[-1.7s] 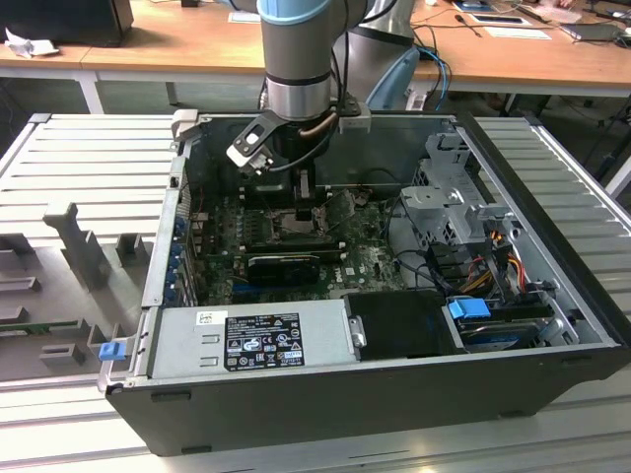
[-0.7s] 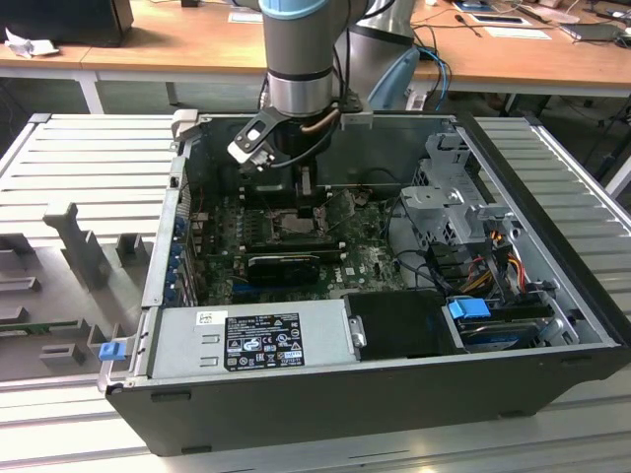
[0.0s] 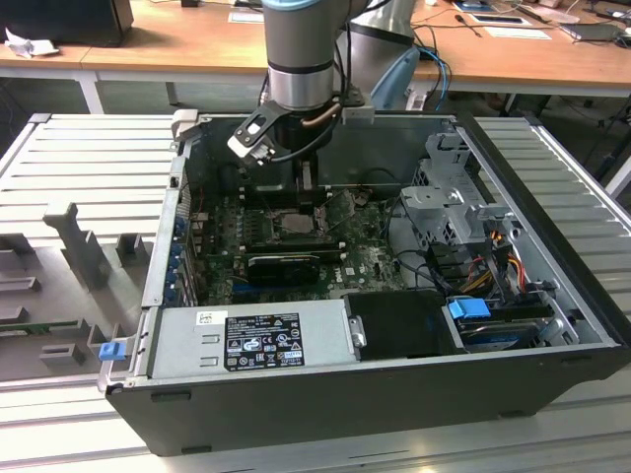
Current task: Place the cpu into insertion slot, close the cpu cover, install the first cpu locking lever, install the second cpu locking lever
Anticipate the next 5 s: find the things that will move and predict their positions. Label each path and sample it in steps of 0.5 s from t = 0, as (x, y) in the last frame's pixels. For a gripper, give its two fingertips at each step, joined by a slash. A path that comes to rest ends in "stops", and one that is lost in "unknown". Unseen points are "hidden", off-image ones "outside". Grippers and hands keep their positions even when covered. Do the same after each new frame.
gripper: (306, 214)/(306, 214) (310, 214)/(310, 214) (311, 214)/(311, 214) (313, 214)/(313, 214) (314, 214)/(314, 214) (316, 214)/(316, 213) (317, 214)/(317, 213) (319, 214)/(319, 213) stops

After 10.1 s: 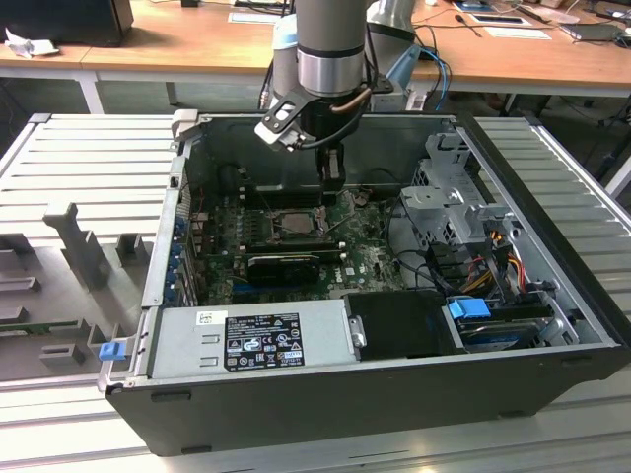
gripper: (328, 205)/(328, 205) (329, 205)/(329, 205) (330, 205)/(330, 205) (330, 205)/(330, 204) (331, 205)/(331, 204) (332, 204)/(332, 204) (333, 204)/(333, 204) (337, 203)/(337, 203) (343, 203)/(343, 202) (348, 203)/(348, 202) (353, 202)/(353, 202)

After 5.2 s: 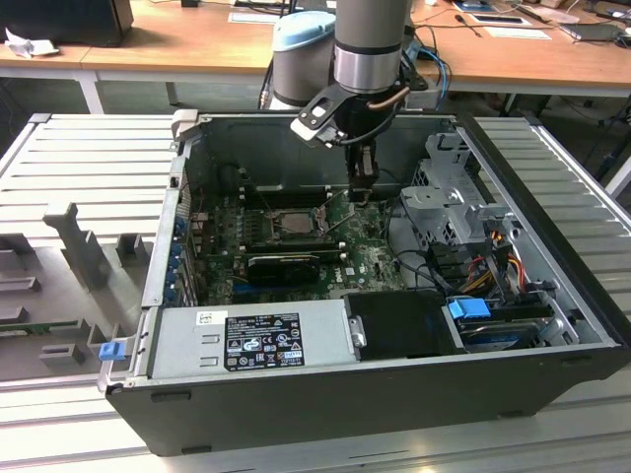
metal CPU socket cover: (337, 210) (337, 210) (337, 210) (337, 210) (336, 209) (333, 208) (327, 205) (311, 215) (298, 224) stops
gripper: (356, 202)/(356, 202) (361, 203)/(361, 202) (366, 203)/(366, 202) (366, 203)/(366, 202) (360, 204)/(360, 204) (355, 204)/(355, 204) (346, 205)/(346, 204) (328, 205)/(328, 205) (315, 210)/(315, 210) (312, 217)/(312, 216) (305, 219)/(305, 219)

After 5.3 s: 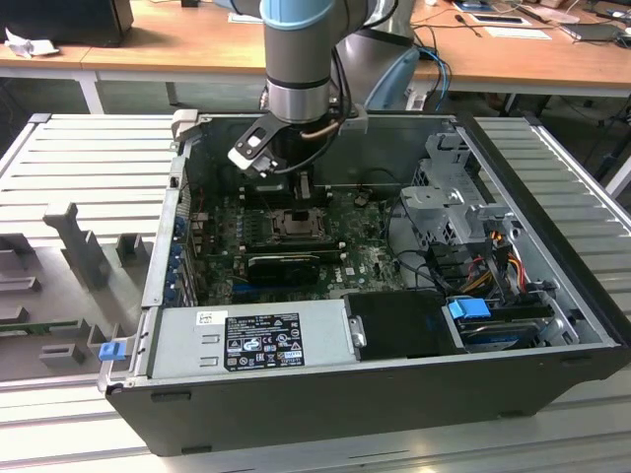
gripper: (300, 221)/(300, 220) (292, 222)/(292, 222) (288, 224)/(288, 224) (287, 226)/(287, 226) (287, 227)/(287, 226) (289, 223)/(289, 223) (295, 223)/(295, 223) (300, 223)/(300, 223) (300, 222)/(300, 222) stops

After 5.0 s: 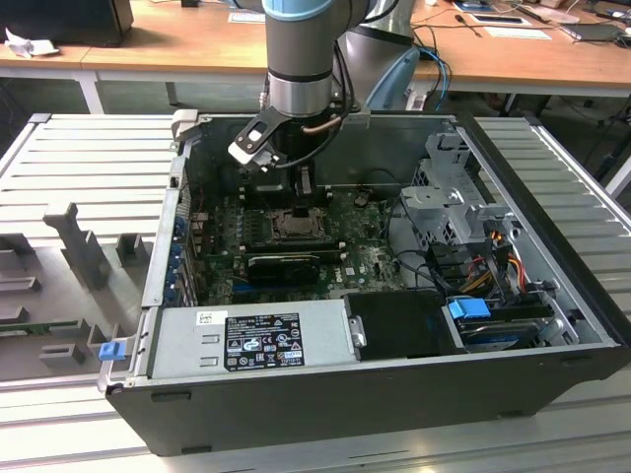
gripper: (301, 217)/(301, 217) (301, 207)/(301, 207) (302, 198)/(302, 198) stops

